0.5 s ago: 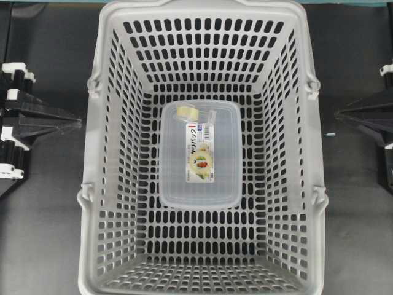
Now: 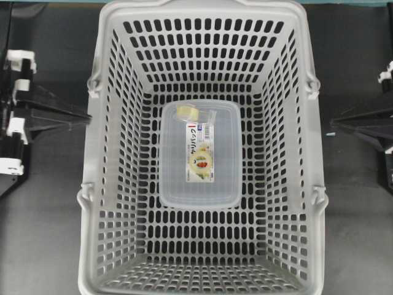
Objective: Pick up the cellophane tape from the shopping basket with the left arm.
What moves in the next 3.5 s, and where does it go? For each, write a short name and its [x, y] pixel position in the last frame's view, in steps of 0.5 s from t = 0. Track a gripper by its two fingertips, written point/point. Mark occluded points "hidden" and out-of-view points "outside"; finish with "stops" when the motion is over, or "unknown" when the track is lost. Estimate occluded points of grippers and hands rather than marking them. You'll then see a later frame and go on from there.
yellowish cellophane tape roll: [200, 163] [200, 163] [200, 163] [200, 163] [200, 163] [200, 163] [206, 146] [205, 138]
robot's left gripper: [99, 119]/[99, 124] [150, 129]/[150, 133] [184, 119]/[182, 163] [201, 130]/[199, 175] [205, 139]/[203, 181] [202, 149]/[200, 174] [207, 132]/[206, 161] [205, 120]/[204, 152]
robot's right gripper: [348, 131]/[347, 122] [346, 148]/[343, 114] [346, 159]/[341, 108] stops

